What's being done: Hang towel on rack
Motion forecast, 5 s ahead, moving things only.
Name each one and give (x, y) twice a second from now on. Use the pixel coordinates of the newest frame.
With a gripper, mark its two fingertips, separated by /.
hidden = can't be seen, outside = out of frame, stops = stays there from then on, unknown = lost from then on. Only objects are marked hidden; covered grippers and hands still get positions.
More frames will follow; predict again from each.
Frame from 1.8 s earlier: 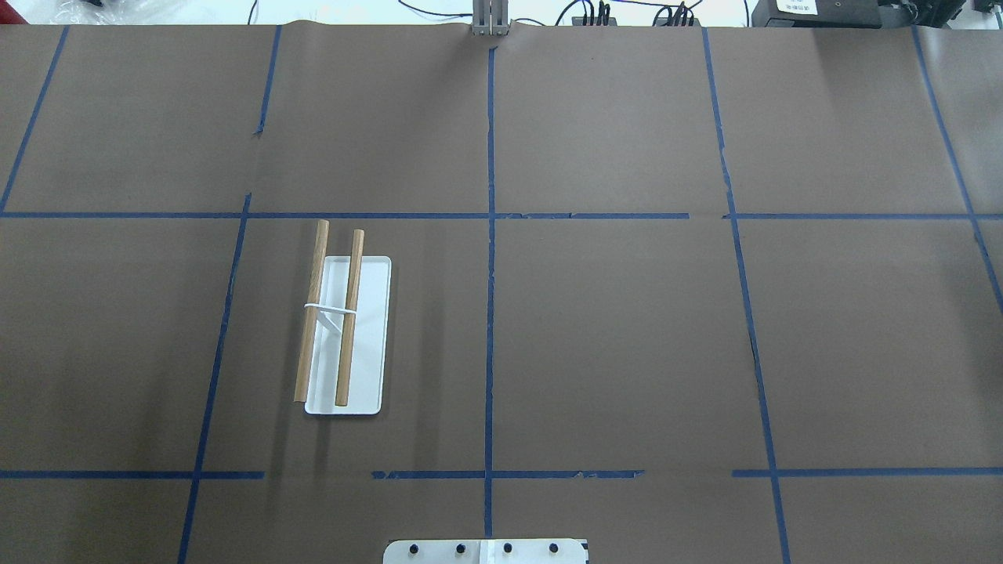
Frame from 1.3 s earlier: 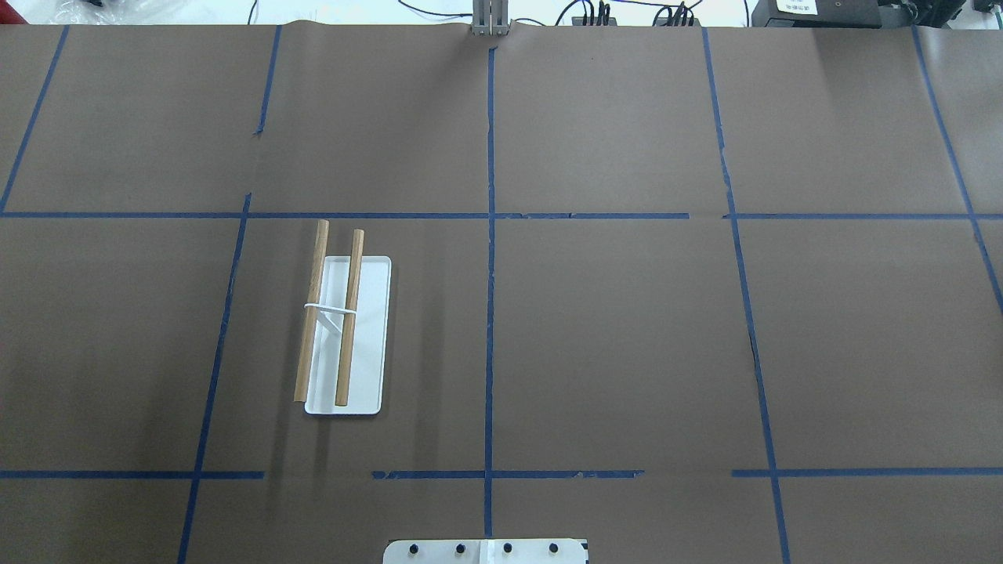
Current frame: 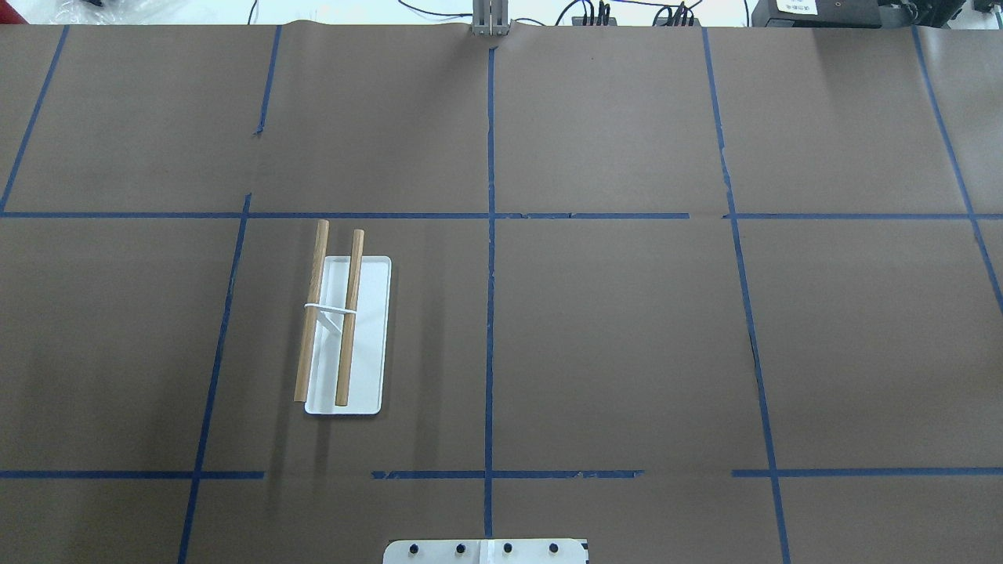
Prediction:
purple towel: hidden hidden hidden (938, 82) (774, 50) (633, 62) (553, 90) (506, 124) (478, 152) stops
robot's left gripper: outside outside outside outside outside (90, 47)/(121, 2) (295, 90)/(322, 32) (398, 116)/(432, 56) (430, 125)/(467, 64) (434, 128)/(471, 69) (440, 130)/(474, 77)
robot's right gripper: outside outside outside (982, 64)/(987, 62) (793, 21)/(799, 21) (644, 58)/(650, 60) (561, 102)/(567, 103) (516, 140)/(523, 141) (488, 172)/(495, 173) stops

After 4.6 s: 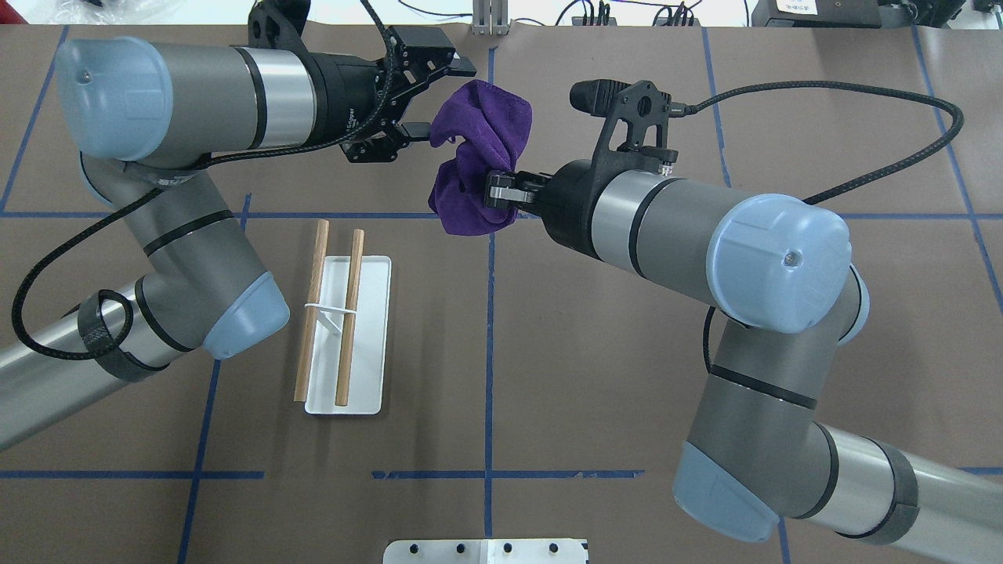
purple towel: (478, 158) (478, 158) (480, 160) (481, 188) (451, 166) (412, 137) (428, 165) (421, 217) (384, 272) (353, 305) (334, 304)
robot's left gripper: (435, 128)/(471, 70) (442, 130)/(475, 79) (462, 111)/(466, 106) (464, 110)/(465, 108) (463, 107)/(464, 105) (415, 57)/(416, 55) (418, 61)/(420, 59) (430, 149)/(432, 148) (375, 228)/(377, 227) (269, 239)/(271, 239) (226, 247)/(228, 246)
robot's right gripper: (488, 178)/(496, 179) (489, 179)/(496, 179) (490, 178)/(497, 179) (487, 177)/(500, 178) (476, 178)/(541, 183) (584, 207)/(646, 210) (774, 139)/(835, 143) (897, 147)/(964, 131) (984, 161)/outside (997, 171)/outside (1001, 184)/outside

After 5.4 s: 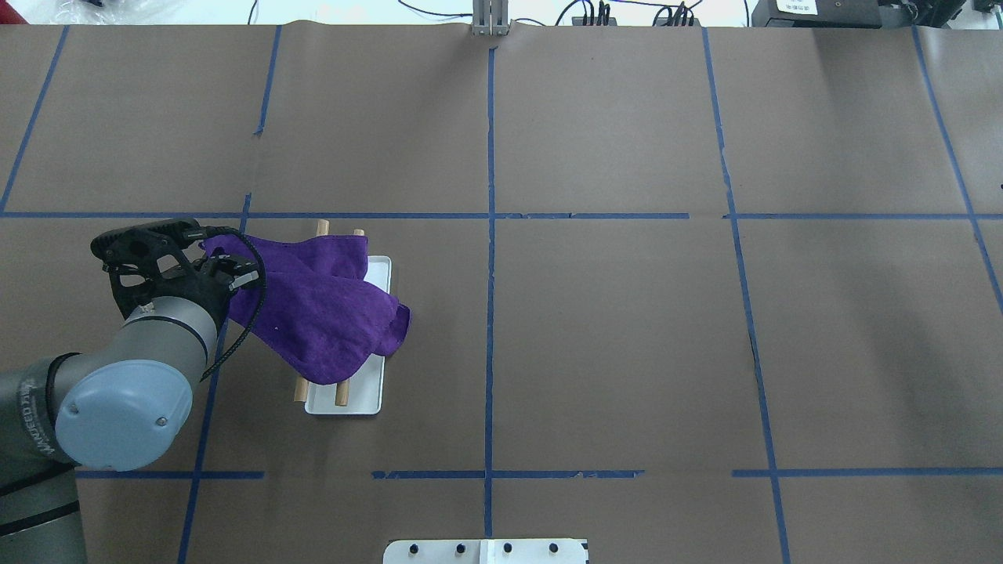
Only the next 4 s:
purple towel: (318, 302) (328, 306) (342, 311) stops
robot's left gripper: (216, 253)/(219, 253) (174, 245)/(211, 241) (91, 184)/(174, 196) outside/(70, 150) outside outside outside outside outside

